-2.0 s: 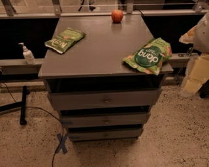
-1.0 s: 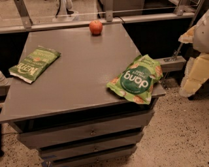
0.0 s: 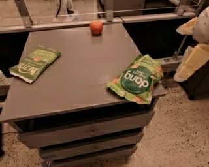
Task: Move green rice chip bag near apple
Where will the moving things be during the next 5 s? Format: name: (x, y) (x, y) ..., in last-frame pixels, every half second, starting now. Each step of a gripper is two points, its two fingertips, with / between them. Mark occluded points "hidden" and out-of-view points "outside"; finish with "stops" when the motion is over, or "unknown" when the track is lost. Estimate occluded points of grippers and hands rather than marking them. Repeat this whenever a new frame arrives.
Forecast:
green Dang rice chip bag: (136, 80) (136, 80) (136, 80) (136, 80) (136, 80) (131, 80) (126, 75) (123, 68) (122, 63) (120, 58) (122, 49)
robot gripper with yellow fingers: (178, 79)/(177, 30) (164, 76)/(167, 34) (155, 80)/(160, 44) (148, 85)/(153, 53) (141, 87)/(148, 59) (139, 79)/(143, 64) (135, 71)/(138, 60) (132, 63)/(135, 54) (131, 59)/(134, 50) (129, 54)/(133, 47) (131, 46)/(134, 39)

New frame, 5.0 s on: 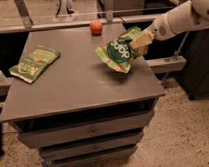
green Dang rice chip bag: (122, 49) (124, 43) (125, 37) (125, 32) (124, 30) (124, 30) (125, 31) (125, 31) (123, 31) (122, 31) (120, 31)
robot gripper with yellow fingers: (131, 46)/(134, 39) (131, 39)/(134, 33) (131, 34)/(134, 28) (131, 28)/(133, 24) (130, 26)/(132, 22) (129, 26)/(131, 23) (129, 28)/(131, 26) (129, 29)/(131, 27) (128, 29)/(129, 28) (126, 30)/(128, 29) (124, 30)/(126, 29)

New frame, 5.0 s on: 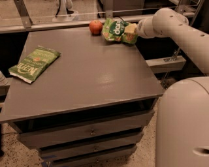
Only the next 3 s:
robot gripper with yellow fingers: (124, 30)/(126, 29) (123, 30)/(125, 31) (120, 30)/(123, 34) (118, 28)/(124, 37) (121, 27)/(126, 37) (133, 32)/(136, 38) (145, 39)/(148, 42)

